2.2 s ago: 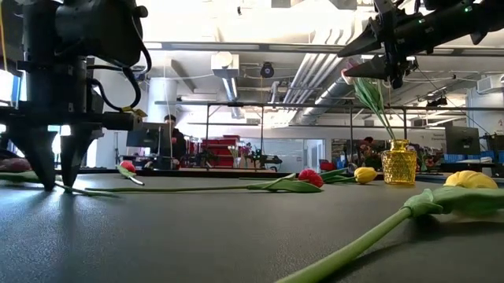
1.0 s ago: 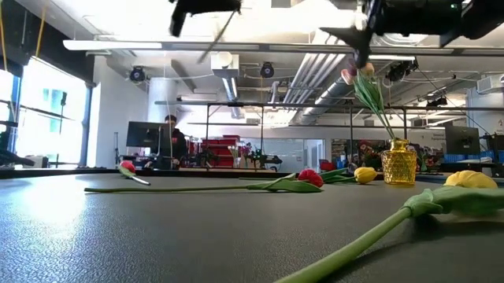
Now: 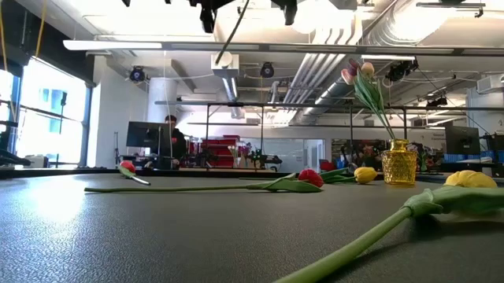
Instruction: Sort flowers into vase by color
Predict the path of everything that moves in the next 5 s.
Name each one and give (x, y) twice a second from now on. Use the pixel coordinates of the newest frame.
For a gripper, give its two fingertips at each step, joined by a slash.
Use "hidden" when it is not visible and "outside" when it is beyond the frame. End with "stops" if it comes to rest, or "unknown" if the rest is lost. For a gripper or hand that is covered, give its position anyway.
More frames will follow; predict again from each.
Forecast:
purple tulip: (236, 24) hidden hidden hidden (394, 58) (391, 76) (387, 90) (381, 79) (381, 85) (382, 96) (382, 96)
left gripper: (247, 0)/(249, 0) (241, 32)/(245, 25) (235, 64)/(240, 50) (232, 67)/(238, 55) (230, 70)/(237, 59) (227, 73)/(234, 64) (224, 77)/(232, 68) (222, 80)/(228, 71) (221, 92)/(227, 82) (222, 105)/(231, 94) (236, 85)/(245, 73)
right gripper: (243, 0)/(246, 0) (269, 14)/(271, 16) (295, 28)/(297, 31) (350, 34)/(353, 37) (382, 47)/(385, 49) (380, 65)/(384, 67) (373, 72)/(385, 77) (366, 51)/(385, 59) (368, 29)/(385, 38) (368, 14)/(382, 27) (362, 2)/(369, 12)

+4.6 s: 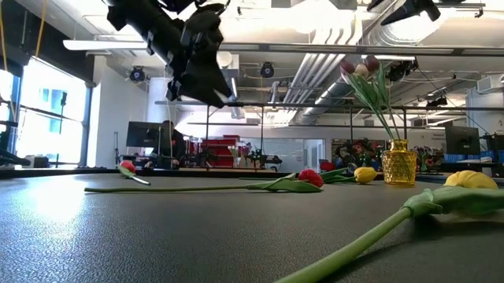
yellow tulip: (332, 176) (332, 176) (332, 176) (332, 176) (332, 176) (332, 176) (332, 176) (332, 176) (332, 176) (325, 175) (316, 167)
left gripper: (223, 107)/(232, 95) (239, 79)/(248, 68) (278, 98)/(284, 86) (278, 134)/(283, 127) (278, 162)/(282, 160) outside (262, 173)/(266, 172) (244, 177)/(248, 175) (241, 180)/(244, 179) (243, 180)/(246, 179) (239, 148)/(242, 147)
right gripper: (367, 10)/(380, 24) (361, 0)/(366, 9) (364, 0)/(380, 19) (353, 10)/(373, 33) (345, 19)/(367, 44) outside (322, 5)/(345, 34) (321, 9)/(343, 36) (318, 12)/(339, 39) (317, 12)/(337, 40) (315, 26)/(336, 54)

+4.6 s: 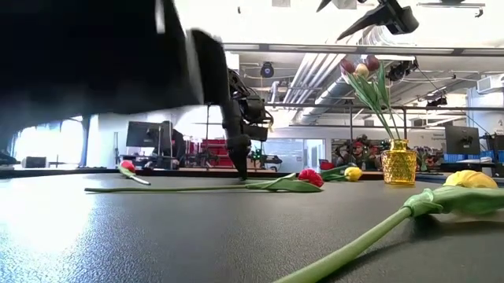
yellow tulip: (323, 175) (315, 165) (306, 155) (286, 163) (273, 174) (272, 176) (267, 174) (264, 174) (287, 97) (290, 77) (303, 82)
left gripper: (243, 180)/(246, 179) (238, 140)/(240, 139) (232, 100)/(235, 99) (236, 78)/(241, 76) (244, 112)/(249, 110) (233, 162)/(237, 160) (223, 180)/(227, 180) (218, 181)/(221, 180) (247, 110)/(250, 108) (262, 84)/(266, 81) (259, 89)/(263, 83)
right gripper: (317, 12)/(337, 40) (315, 30)/(335, 57) (313, 48)/(334, 74) (299, 75)/(315, 102) (287, 82)/(298, 110) (284, 74)/(295, 104) (284, 73)/(294, 103) (283, 73)/(294, 103) (284, 75)/(295, 104) (284, 61)/(290, 88) (297, 73)/(301, 90)

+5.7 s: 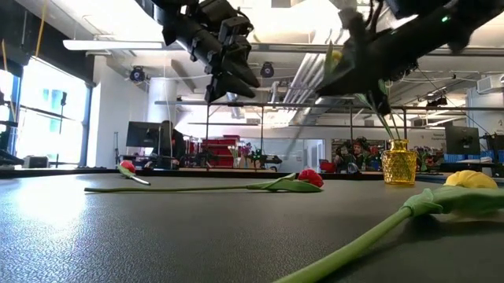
yellow tulip: (321, 88) (384, 12) hidden hidden hidden hidden hidden hidden hidden hidden hidden
left gripper: (254, 97)/(259, 86) (258, 96)/(265, 86) (257, 100)/(265, 91) (256, 101)/(264, 93) (262, 94)/(269, 86) (288, 67)/(292, 57) (317, 36)/(320, 22) (339, 17)/(344, 2) (361, 18)/(366, 6) (365, 36)/(373, 27) (390, 92)/(419, 62)
right gripper: (315, 90)/(317, 94) (384, 31)/(387, 35) outside outside outside outside outside outside outside outside outside

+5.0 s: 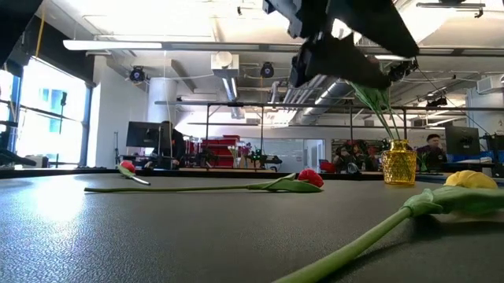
yellow tulip: (419, 215) (419, 215) (419, 215) (419, 215) (357, 220) (314, 143) (272, 3) hidden (489, 12) stops
left gripper: (390, 86)/(417, 55) (396, 179)/(441, 160) (392, 200)/(443, 187) (387, 216)/(443, 208) (396, 221)/(421, 222) (377, 137)/(389, 137) (358, 0)/(369, 0) outside outside outside outside

